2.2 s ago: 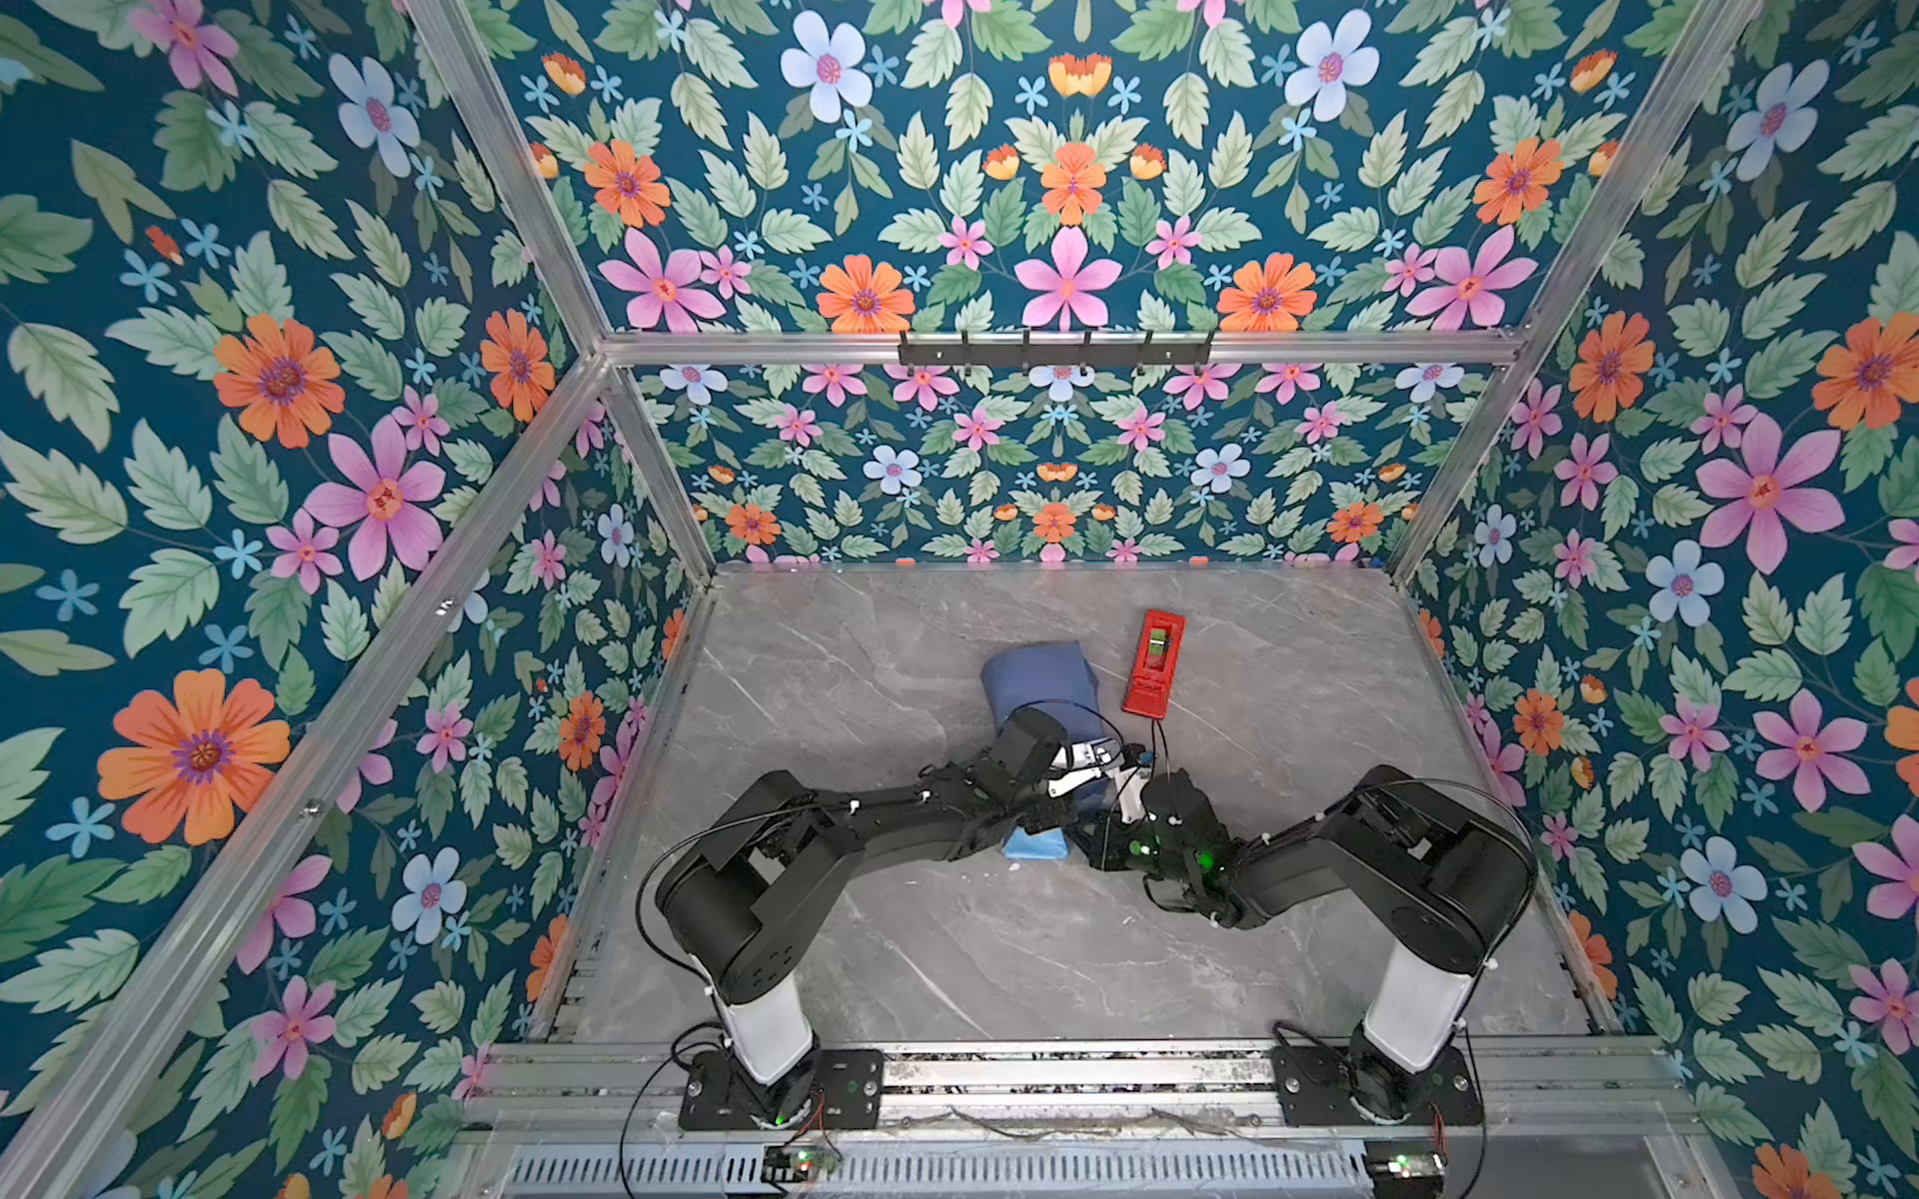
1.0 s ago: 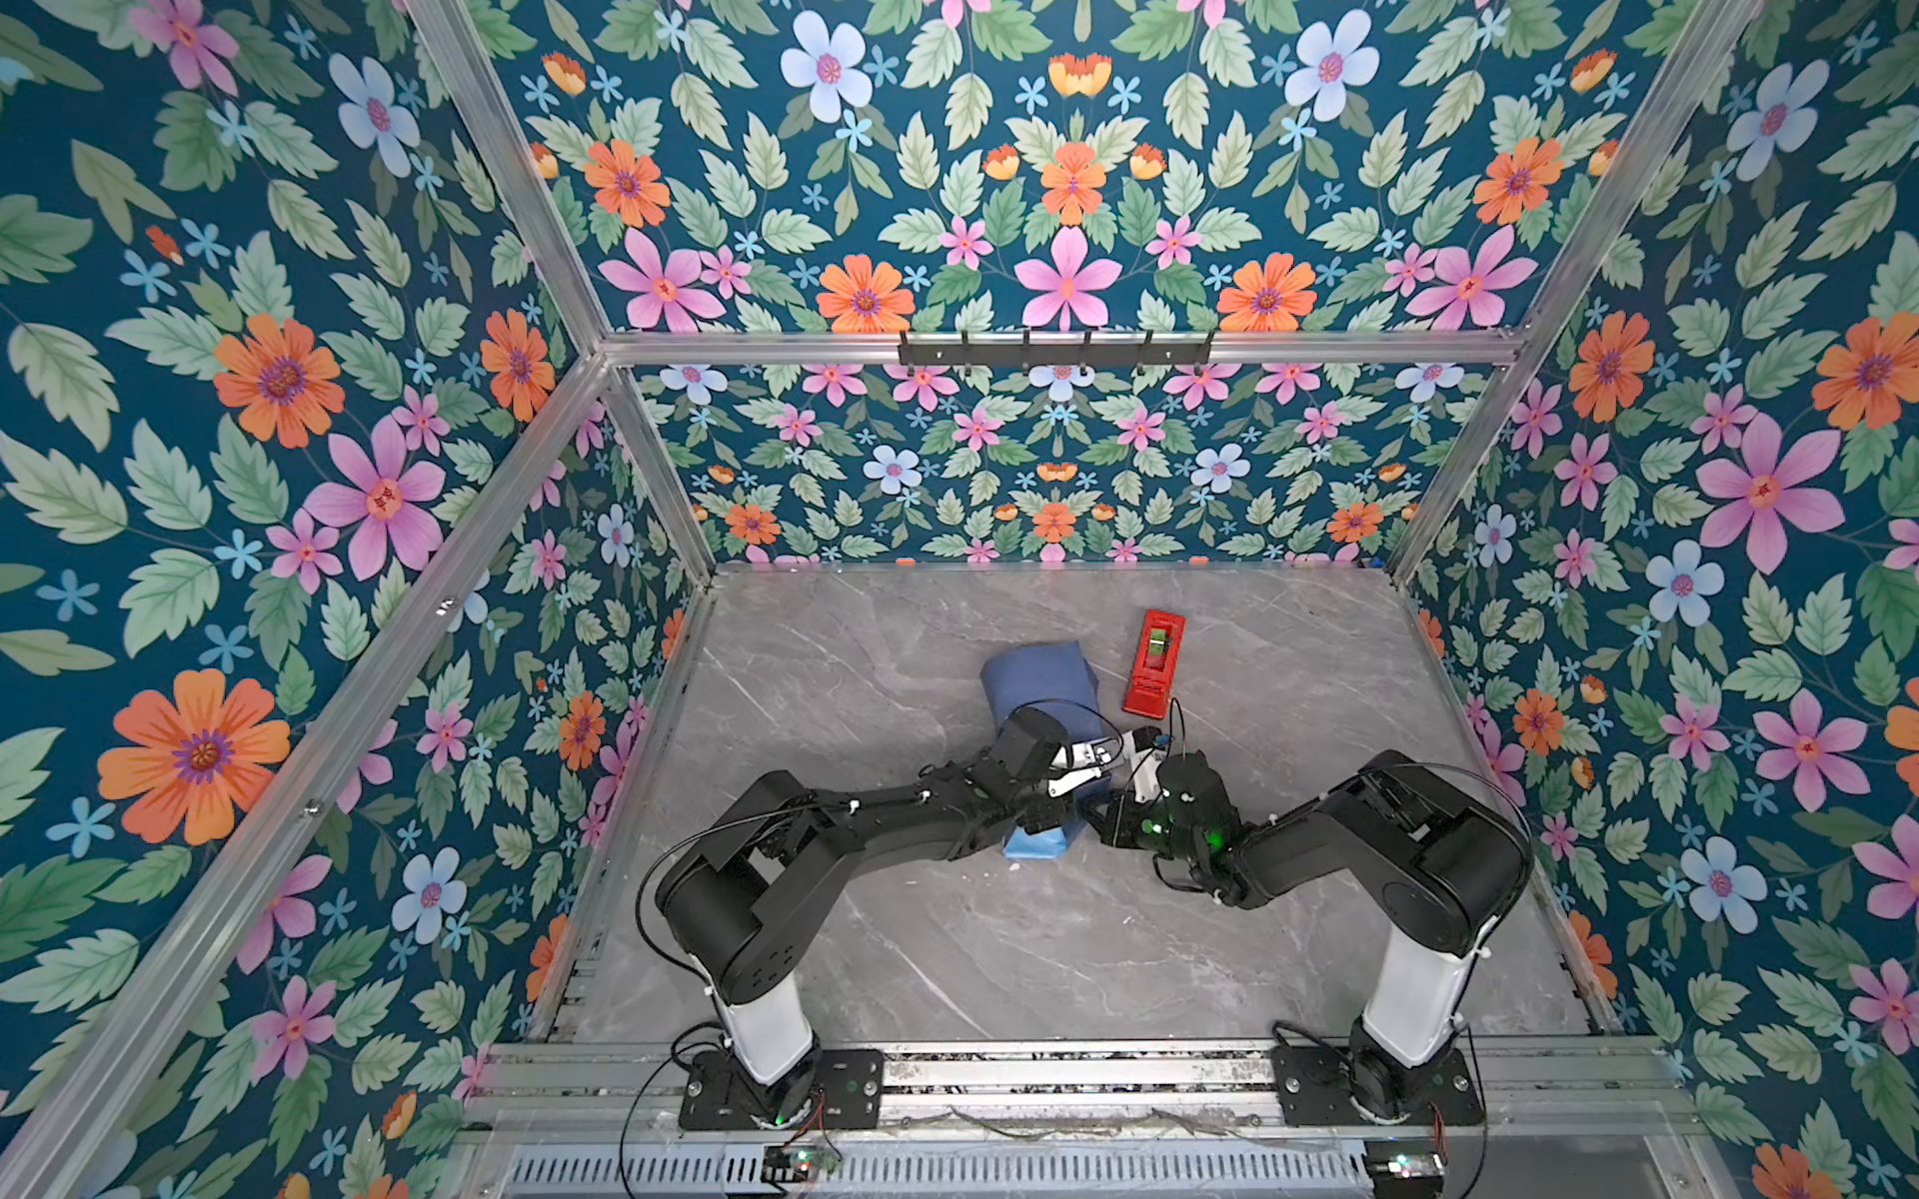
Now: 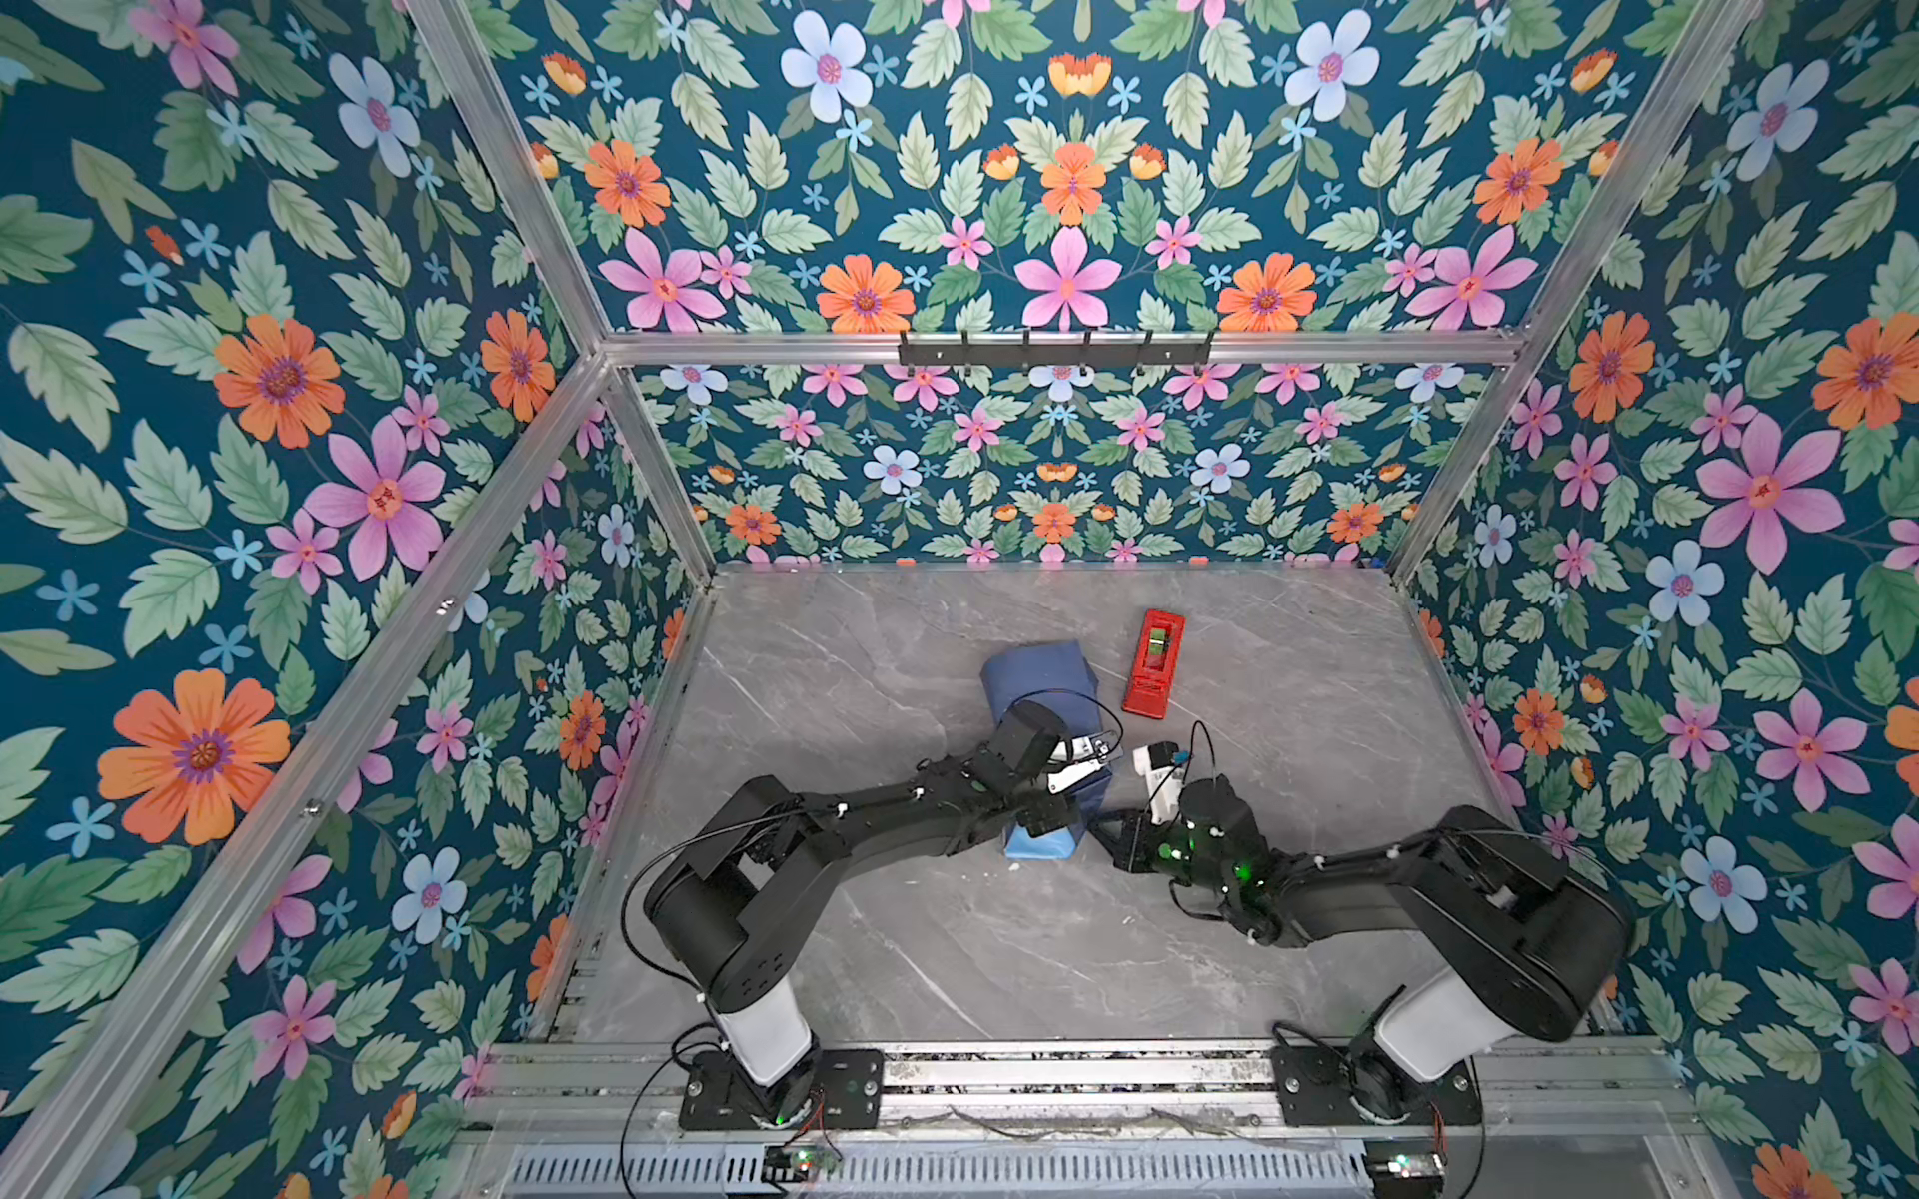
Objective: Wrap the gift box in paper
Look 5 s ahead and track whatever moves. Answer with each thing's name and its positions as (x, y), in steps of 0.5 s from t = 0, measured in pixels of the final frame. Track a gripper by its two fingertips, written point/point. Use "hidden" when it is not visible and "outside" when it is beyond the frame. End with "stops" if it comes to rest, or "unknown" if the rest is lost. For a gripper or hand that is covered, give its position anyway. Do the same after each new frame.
robot's left gripper: (1046, 732)/(1071, 796) (1008, 704)/(1058, 757) (988, 730)/(1031, 727) (1015, 759)/(1057, 754) (941, 792)/(970, 788) (980, 822)/(999, 822) (997, 822)/(1015, 823) (1003, 826)/(1024, 828) (957, 827)/(989, 826) (937, 828)/(971, 825) (940, 831)/(974, 828)
robot's right gripper: (1088, 822)/(1092, 822) (1118, 741)/(1142, 746) (1077, 726)/(1108, 739) (1092, 768)/(1121, 782) (1078, 761)/(1103, 759) (1059, 774)/(1076, 771) (1062, 776)/(1076, 773) (1063, 775)/(1079, 772) (1047, 791)/(1086, 765) (1024, 818)/(1062, 771) (1030, 804)/(1063, 764)

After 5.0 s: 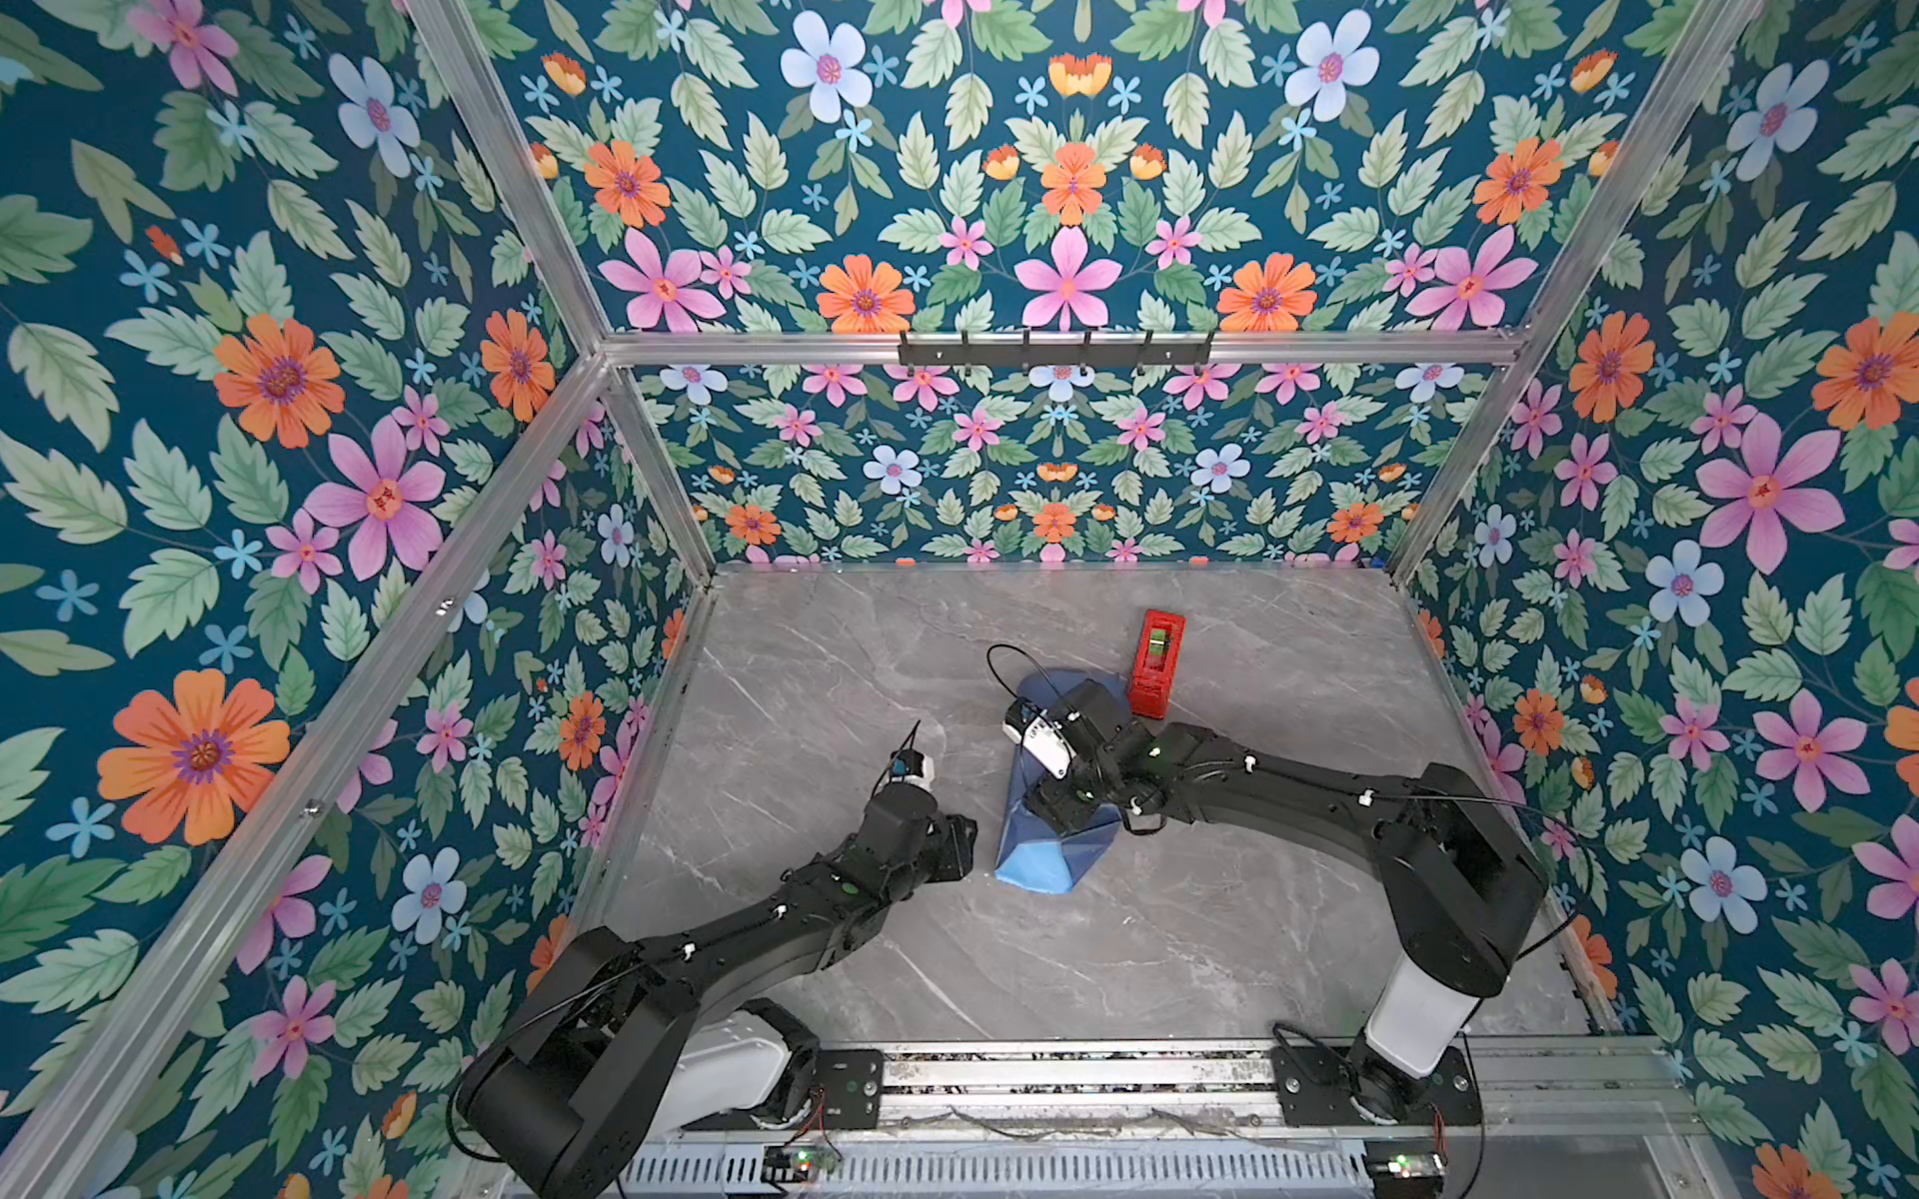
robot's left gripper: (940, 831)/(974, 828) (958, 825)/(992, 824) (956, 811)/(987, 809) (961, 806)/(992, 806) (980, 801)/(1006, 801) (1009, 808)/(1028, 808) (977, 807)/(1007, 806) (988, 793)/(1028, 796) (992, 791)/(1022, 793) (996, 793)/(1022, 795) (967, 789)/(1000, 790)

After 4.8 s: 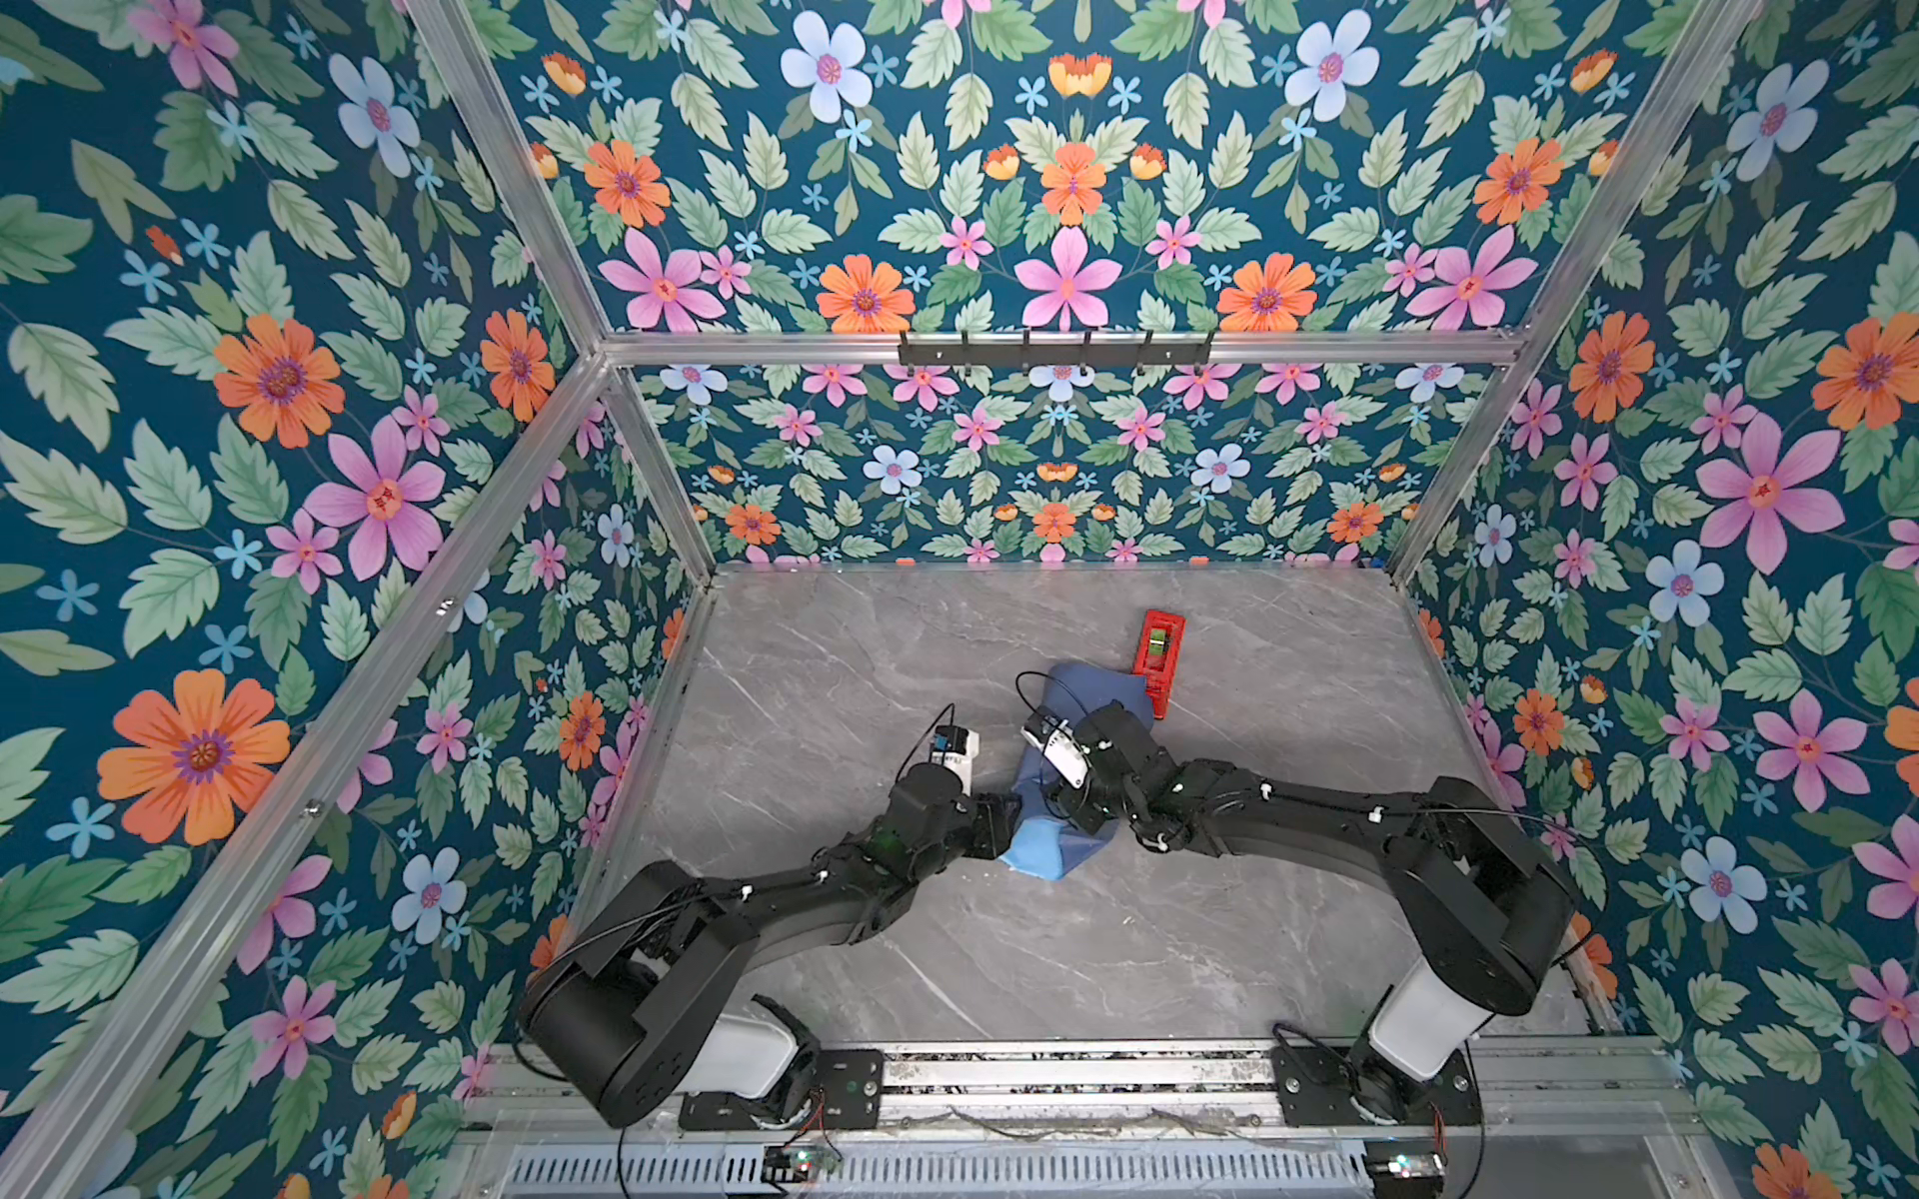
robot's left gripper: (984, 798)/(1018, 800) (977, 785)/(1007, 785) (991, 791)/(1020, 792) (1003, 794)/(1031, 795) (1008, 797)/(1037, 798) (1019, 803)/(1043, 805) (1032, 808)/(1049, 808) (1039, 808)/(1058, 808) (1037, 812)/(1055, 811) stops

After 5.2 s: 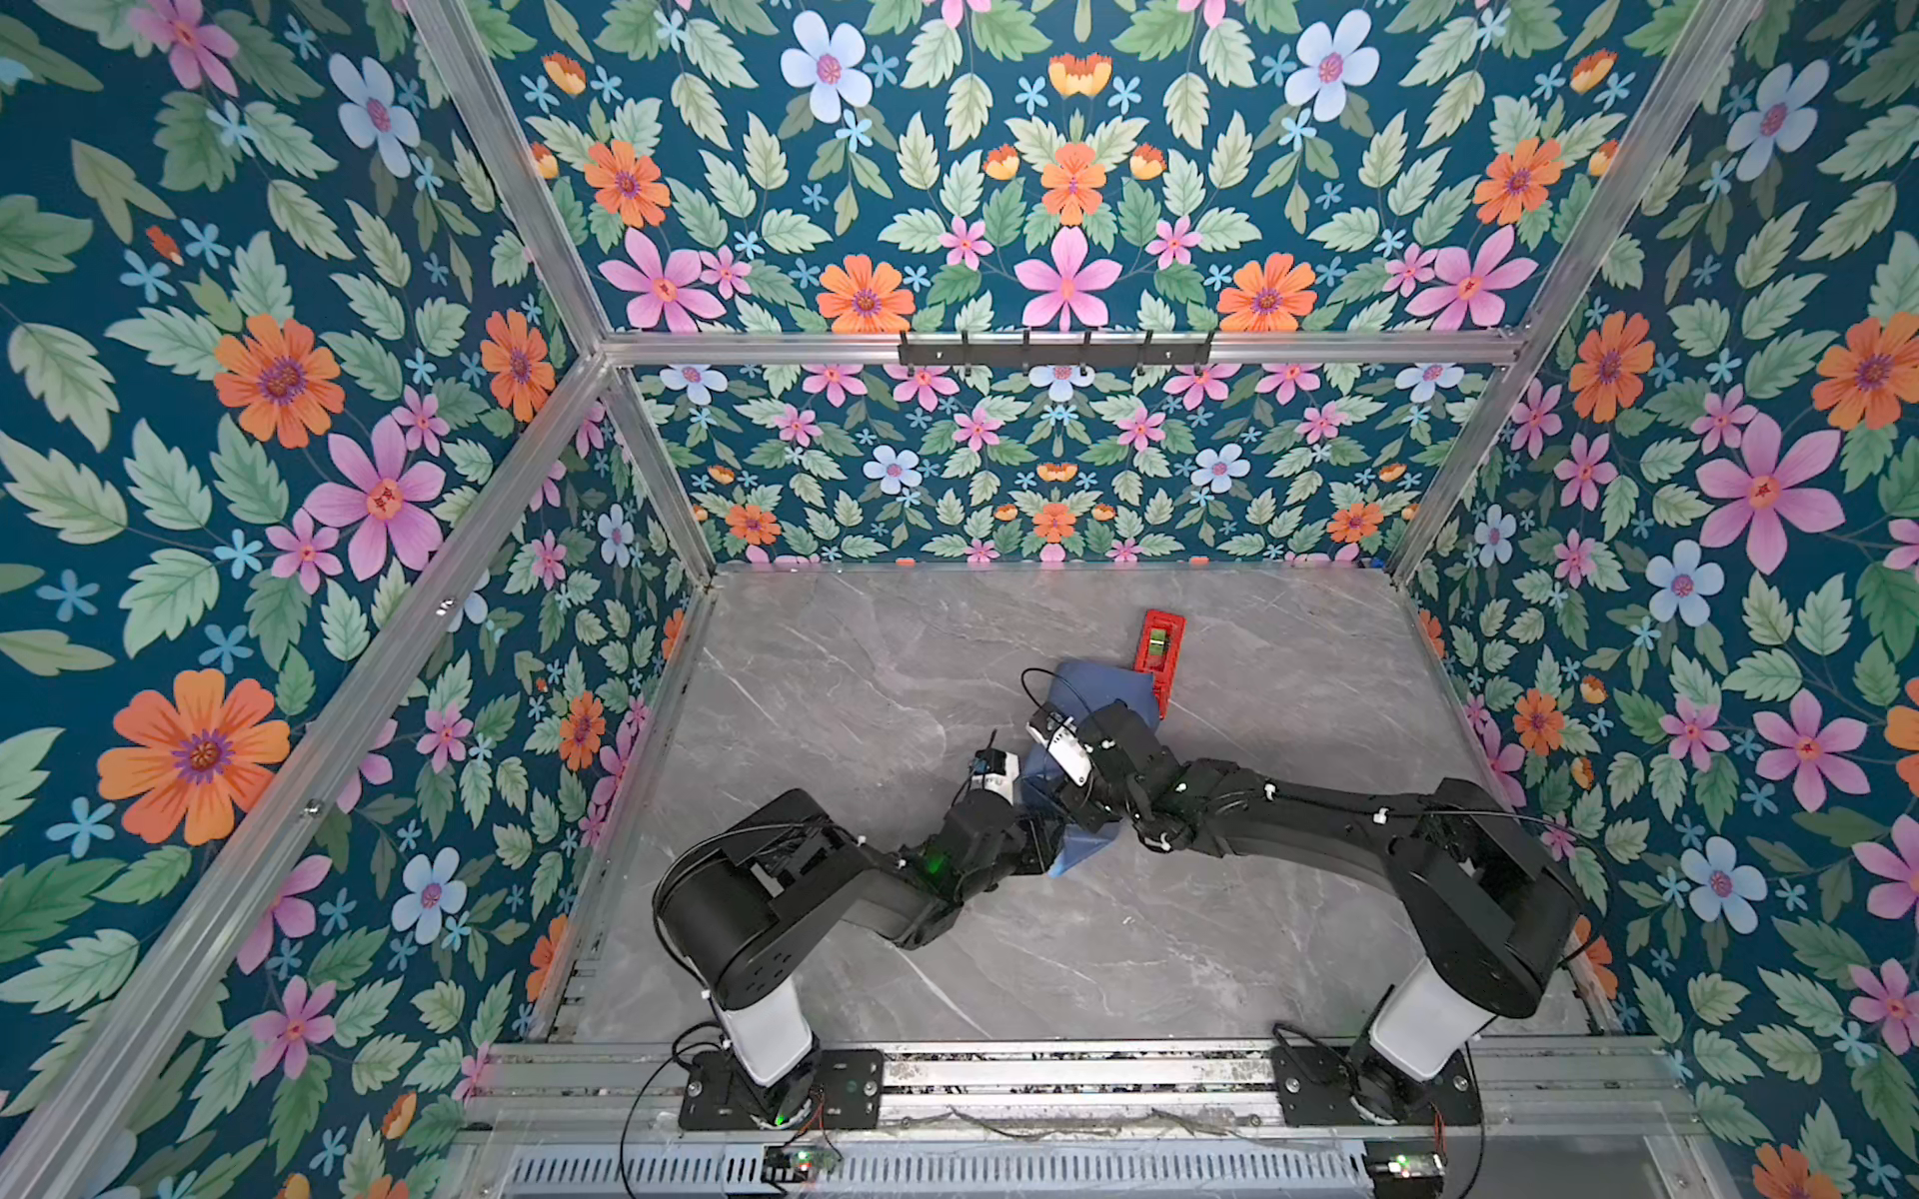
robot's left gripper: (1038, 821)/(1060, 820) (994, 811)/(1029, 809) (998, 737)/(1045, 732) (1012, 773)/(1049, 769) (984, 827)/(1009, 826) (1043, 835)/(1046, 836) (1045, 847)/(1046, 847) (1060, 867)/(1061, 867) (1045, 836)/(1066, 843) (982, 755)/(1021, 748) (1019, 802)/(1053, 799)
robot's right gripper: (1052, 791)/(1076, 764) (1041, 794)/(1070, 762) (1119, 771)/(1165, 768) (1090, 744)/(1124, 758) (1087, 733)/(1124, 733) (1047, 752)/(1071, 749) (1049, 752)/(1072, 749) (1052, 751)/(1073, 748) (1051, 721)/(1076, 717) (1113, 752)/(1149, 766) (1076, 737)/(1102, 751)

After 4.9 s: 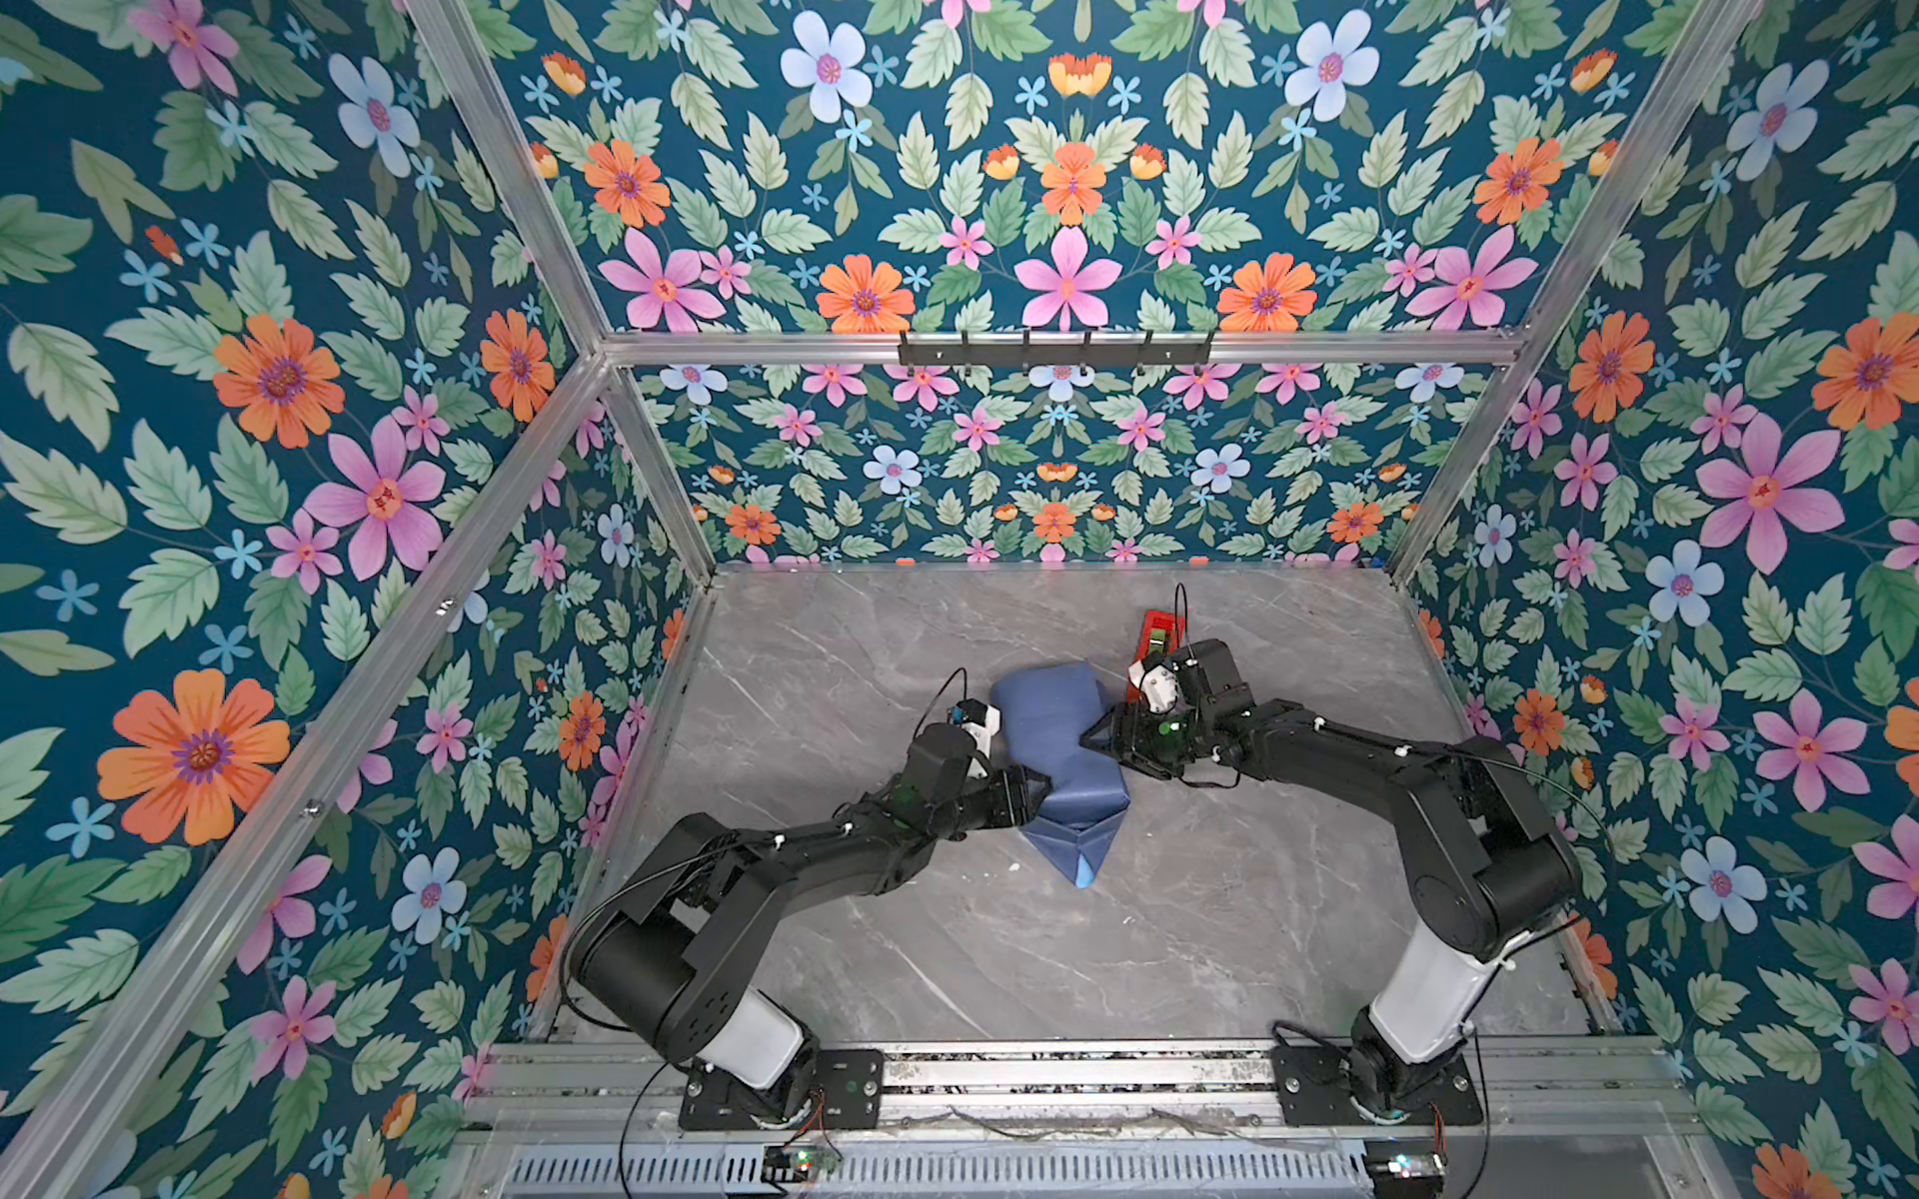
robot's left gripper: (1018, 788)/(1052, 785) (976, 783)/(1019, 778) (1032, 763)/(1070, 767) (1041, 759)/(1075, 765) (1040, 760)/(1074, 766) (1040, 760)/(1073, 766) (1035, 758)/(1075, 766) (1026, 777)/(1060, 805) (1057, 870)/(1069, 909) (1069, 858)/(1078, 894) (1076, 858)/(1080, 876)
robot's right gripper: (1081, 739)/(1108, 754) (1115, 750)/(1155, 758) (1125, 854)/(1154, 860) (1111, 876)/(1134, 885) (1105, 869)/(1122, 877) (1106, 868)/(1112, 871) (1109, 863)/(1109, 863) stops

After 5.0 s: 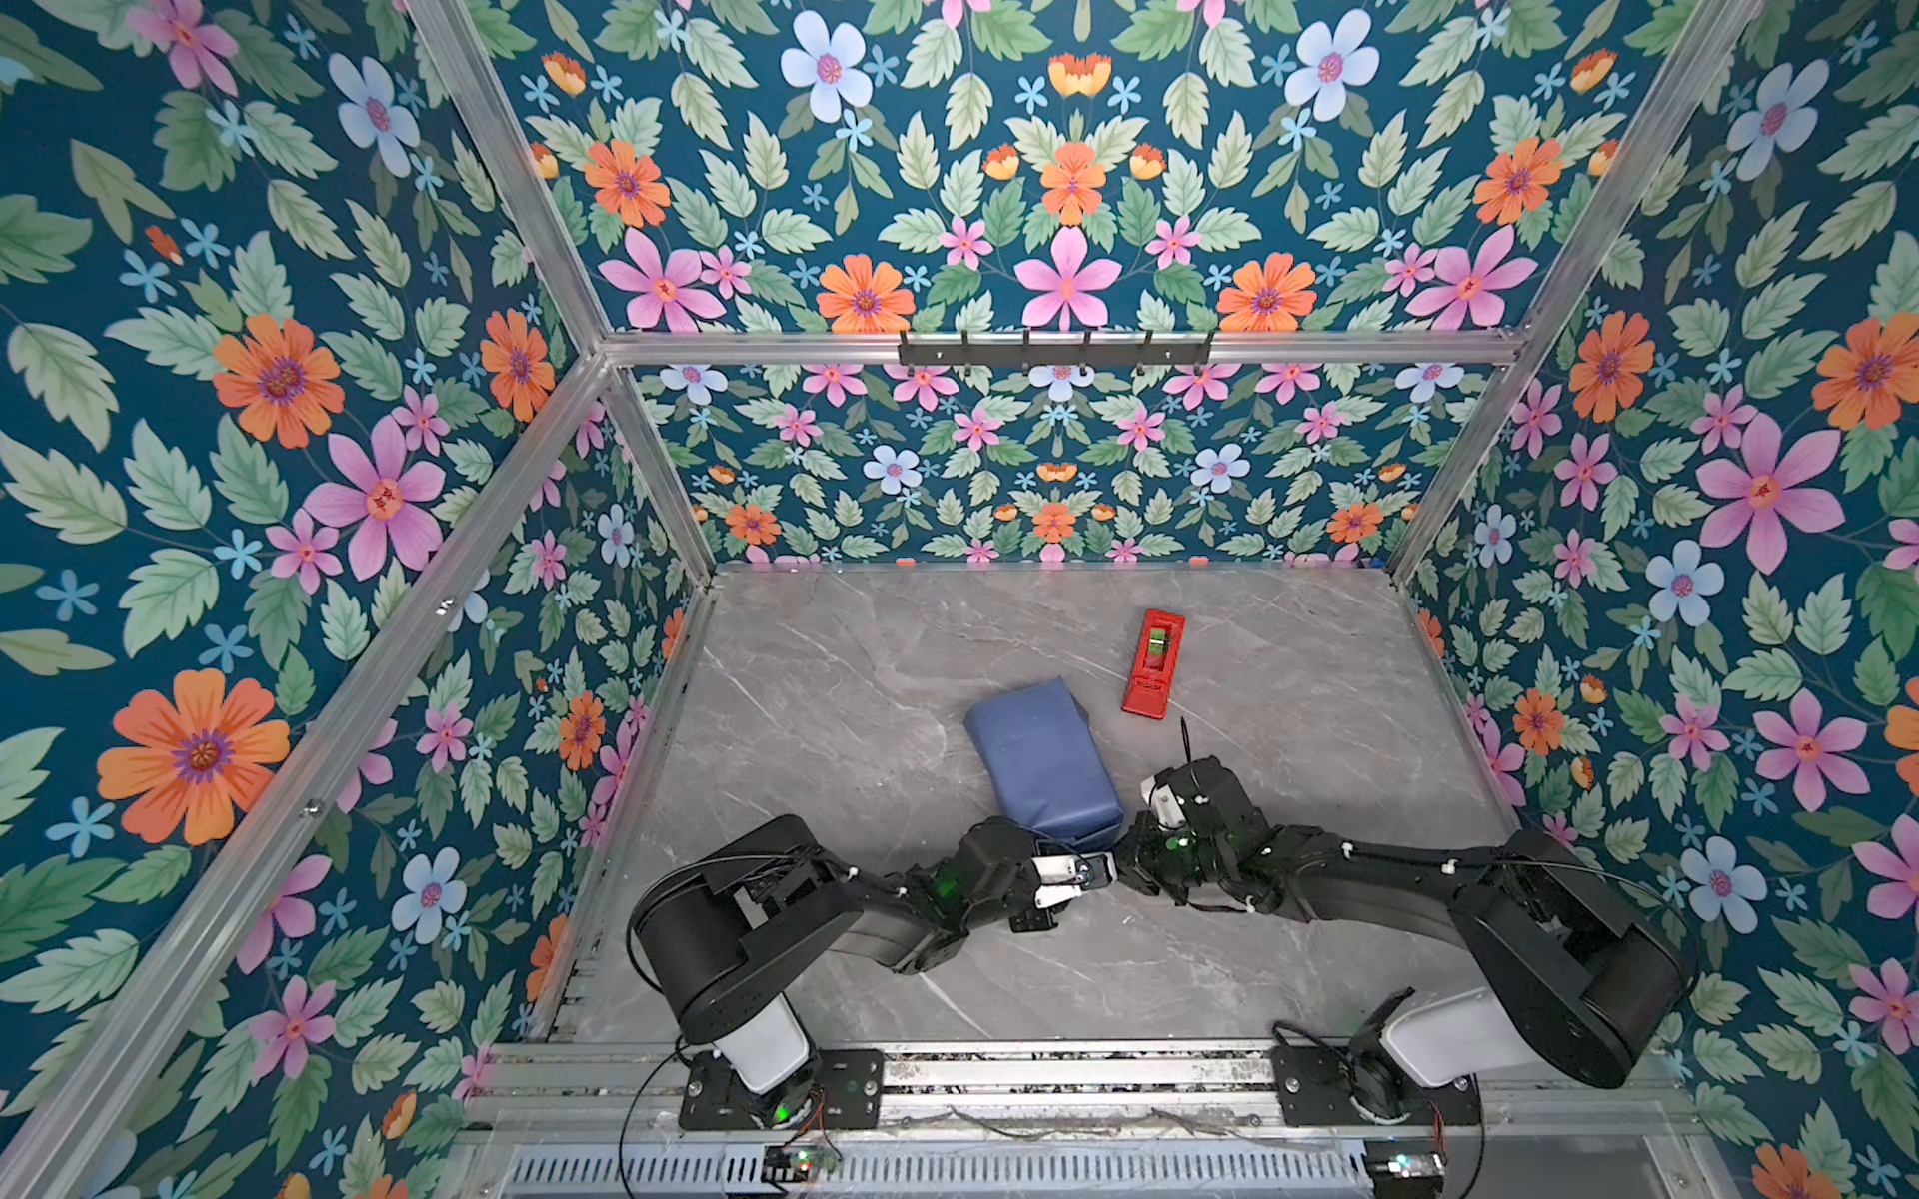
robot's right gripper: (1094, 864)/(1094, 865) (1095, 860)/(1096, 860) (1097, 811)/(1114, 819) (1082, 809)/(1093, 811) (1086, 815)/(1095, 816) (1081, 817)/(1090, 818) (1081, 816)/(1099, 819) (1113, 882)/(1162, 862) (1092, 889)/(1134, 856) (1091, 872)/(1126, 845) (1093, 860)/(1125, 839)

